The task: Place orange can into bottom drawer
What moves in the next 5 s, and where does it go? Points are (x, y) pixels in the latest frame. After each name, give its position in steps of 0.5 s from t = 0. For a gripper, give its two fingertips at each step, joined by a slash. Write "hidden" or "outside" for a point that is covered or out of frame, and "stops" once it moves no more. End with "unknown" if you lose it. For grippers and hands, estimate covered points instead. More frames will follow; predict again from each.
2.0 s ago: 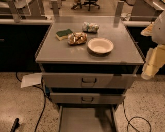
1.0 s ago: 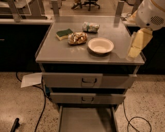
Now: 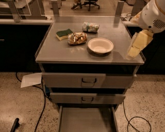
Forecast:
robot gripper: (130, 58)/(131, 21) (122, 52)/(122, 17) (113, 46)/(114, 14) (105, 42)/(106, 12) (98, 42)/(98, 13) (91, 42)/(90, 15) (84, 42)/(83, 16) (83, 43)/(83, 19) (82, 44)/(82, 22) (80, 43)/(81, 25) (78, 42)/(79, 28)

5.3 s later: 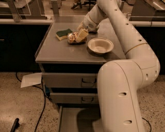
crushed orange can: (77, 38) (77, 37) (77, 37) (82, 32) (87, 21) (82, 10) (81, 8) (83, 13) (85, 24) (88, 35) (86, 43)
robot gripper: (77, 41)/(77, 30) (77, 40)/(77, 30) (77, 39)/(77, 31) (82, 35)/(82, 27) (87, 24)/(87, 16) (81, 11)/(83, 5) (80, 9)/(82, 3) (81, 15)/(84, 8) (84, 27)/(88, 18) (87, 39)/(91, 29) (84, 47)/(88, 38)

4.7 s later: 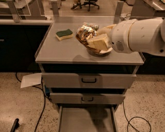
crushed orange can: (89, 39) (87, 49) (88, 62) (90, 71) (94, 80) (93, 90) (92, 93) (94, 101) (97, 110) (97, 113) (99, 113)
robot gripper: (88, 43)/(92, 33) (84, 54)/(91, 44) (86, 66)/(95, 58) (88, 75)/(97, 69) (92, 84)/(101, 79) (91, 93)/(99, 89) (90, 96)/(98, 92) (92, 104)/(100, 101) (94, 112)/(101, 110) (94, 115)/(101, 112) (96, 115)/(103, 112)

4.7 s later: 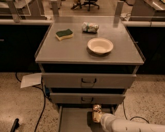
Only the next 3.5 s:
crushed orange can: (97, 113) (100, 113) (102, 113) (102, 115) (102, 117) (102, 118) (102, 118) (103, 119)
robot gripper: (94, 115)/(101, 113) (97, 114)/(103, 112) (100, 113)/(105, 112) (101, 114)/(105, 113) (100, 115)/(105, 115) (100, 116)/(104, 117) (101, 117)/(105, 118) (102, 117)/(105, 119)

